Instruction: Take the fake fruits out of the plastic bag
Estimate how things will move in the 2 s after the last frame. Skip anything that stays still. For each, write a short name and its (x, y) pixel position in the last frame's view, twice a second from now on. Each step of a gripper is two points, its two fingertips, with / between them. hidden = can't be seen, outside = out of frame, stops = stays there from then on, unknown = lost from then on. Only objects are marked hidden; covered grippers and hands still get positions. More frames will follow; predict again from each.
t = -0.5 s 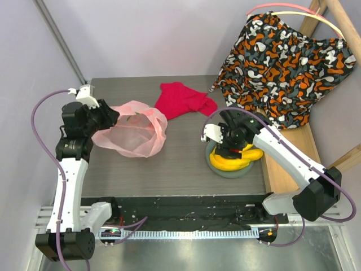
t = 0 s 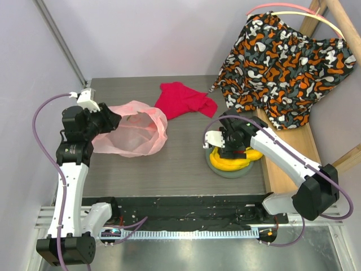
robot's left gripper: (113, 117)/(120, 116) (114, 117)/(120, 116) (114, 117)/(121, 116) (115, 118)/(123, 117) (103, 104)/(124, 105)
robot's right gripper: (238, 154)/(238, 138) (238, 155)/(238, 139) (232, 144)/(234, 123) (222, 141)/(228, 122) (213, 100)/(233, 89)

